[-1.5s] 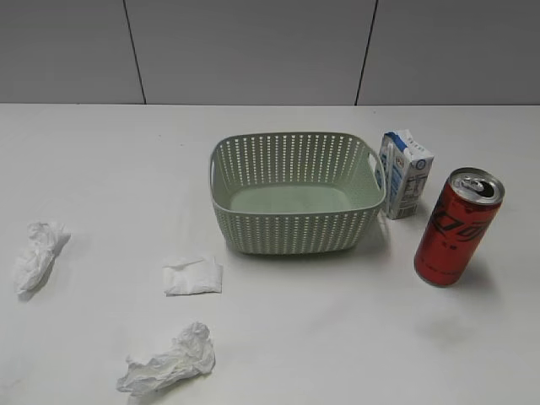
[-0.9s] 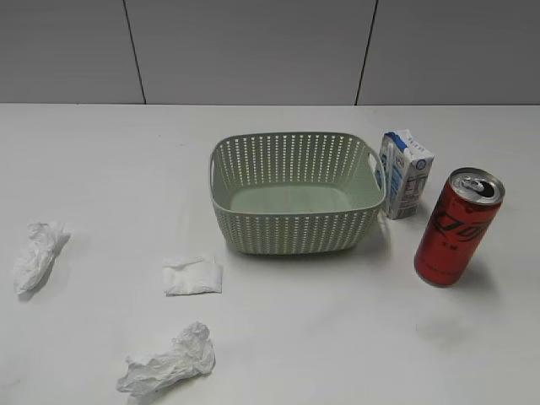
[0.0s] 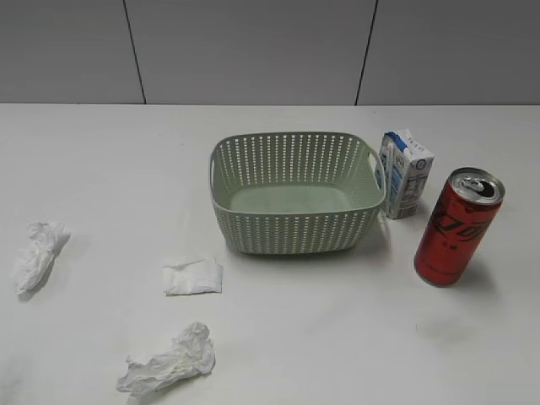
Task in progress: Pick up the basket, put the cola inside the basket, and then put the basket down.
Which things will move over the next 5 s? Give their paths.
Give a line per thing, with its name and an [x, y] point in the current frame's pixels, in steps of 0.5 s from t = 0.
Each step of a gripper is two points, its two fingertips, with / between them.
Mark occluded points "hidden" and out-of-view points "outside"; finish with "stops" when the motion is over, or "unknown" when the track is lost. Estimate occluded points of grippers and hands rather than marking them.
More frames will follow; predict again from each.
green perforated basket: [297, 193] [297, 193] [297, 193] [297, 193] [297, 193] [297, 193] [296, 193] [289, 195] [261, 184] [228, 210] [231, 202]
robot's left gripper: outside outside outside/[21, 12] [127, 71]/[176, 76] [185, 157]/[231, 159] [191, 197]/[234, 196] [203, 203]/[223, 202] [215, 202]/[215, 202] [179, 191]/[179, 191] [141, 221]/[141, 221] [148, 212]/[148, 212]

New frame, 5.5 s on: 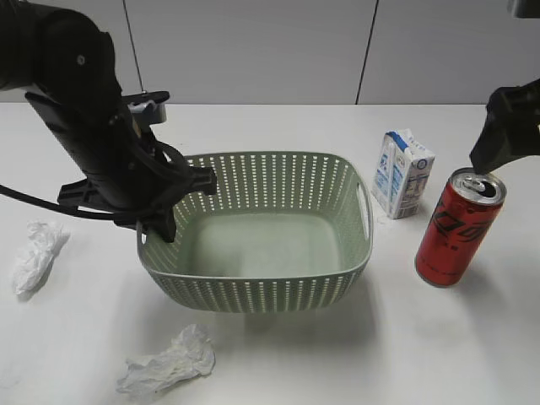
green perforated basket: [256, 231] [256, 230] [255, 230] [254, 230] [253, 229] [255, 226] [256, 225] [256, 225] [253, 228] [263, 218] [275, 204]
red cola can: [458, 227] [458, 227] [458, 228] [464, 214] [464, 144] [357, 118] [296, 191] [290, 202] [277, 215] [284, 209] [294, 200]
robot's left gripper: [171, 237]/[171, 237] [172, 234]/[172, 234] [172, 234]/[172, 234] [171, 234]/[172, 234] [170, 232]/[170, 232] [172, 230]/[172, 230] [173, 229]/[173, 229] [173, 228]/[174, 228] [171, 231]/[171, 231] [173, 233]/[173, 233] [188, 211]/[188, 211]
robot's right gripper: [479, 165]/outside [443, 177]/[505, 176] [432, 215]/[491, 213] [442, 210]/[488, 210] [473, 119]/[524, 115] [334, 101]/[383, 85] [273, 181]/[315, 163] [265, 190]/[312, 165] [245, 109]/[300, 89] [397, 58]/[449, 48] outside

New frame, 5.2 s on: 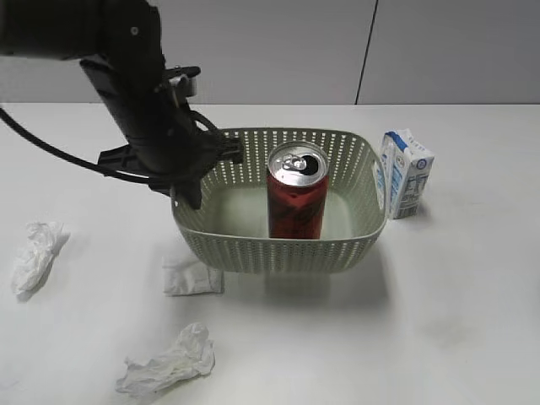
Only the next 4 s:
green perforated basket: [279, 200] [291, 211] [294, 216] stops
red cola can: [297, 197] [308, 213] stops
robot's left gripper: [197, 205]/[197, 205] [213, 213]/[215, 213] [200, 212]/[242, 210] [156, 129]/[204, 124] [9, 91]/[62, 91] outside outside outside outside

